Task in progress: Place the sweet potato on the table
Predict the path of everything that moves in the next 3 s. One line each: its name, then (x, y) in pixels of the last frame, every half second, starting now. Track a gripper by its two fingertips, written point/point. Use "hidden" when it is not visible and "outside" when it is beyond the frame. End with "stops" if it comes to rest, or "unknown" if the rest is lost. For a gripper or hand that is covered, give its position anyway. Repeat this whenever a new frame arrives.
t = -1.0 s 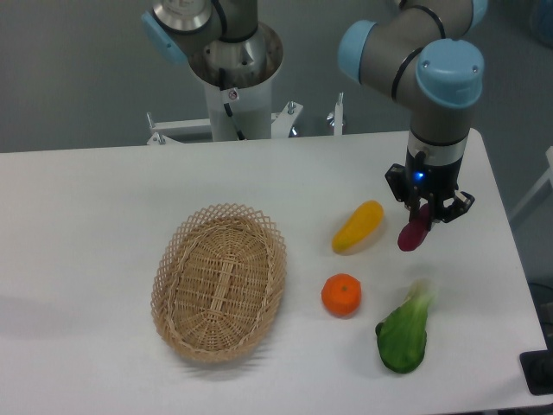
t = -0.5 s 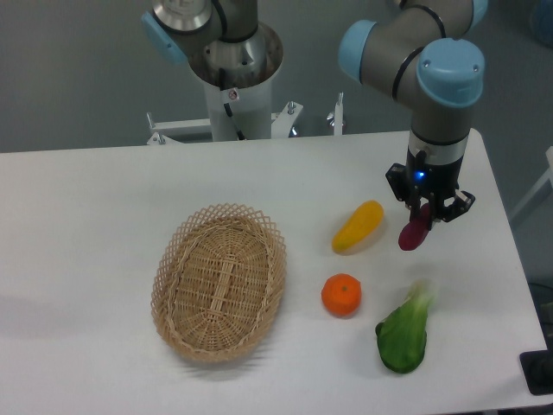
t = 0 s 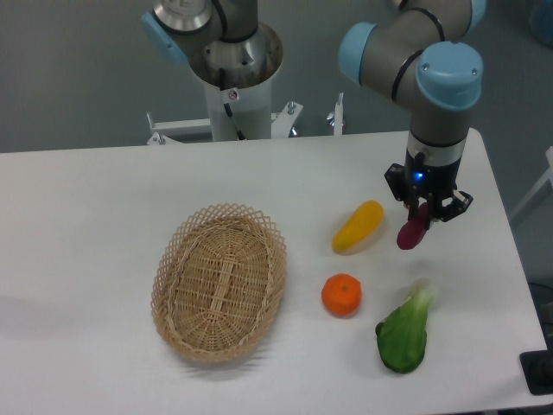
purple sweet potato: (415, 227) (414, 239) (422, 227) (420, 225) (416, 226) (411, 227) (411, 227)
gripper: (428, 225)/(413, 218) (428, 236)/(413, 230) (434, 225)/(422, 217) (432, 224)/(422, 216) (425, 225)/(414, 215) (435, 230)/(404, 206) (459, 228)/(417, 208)

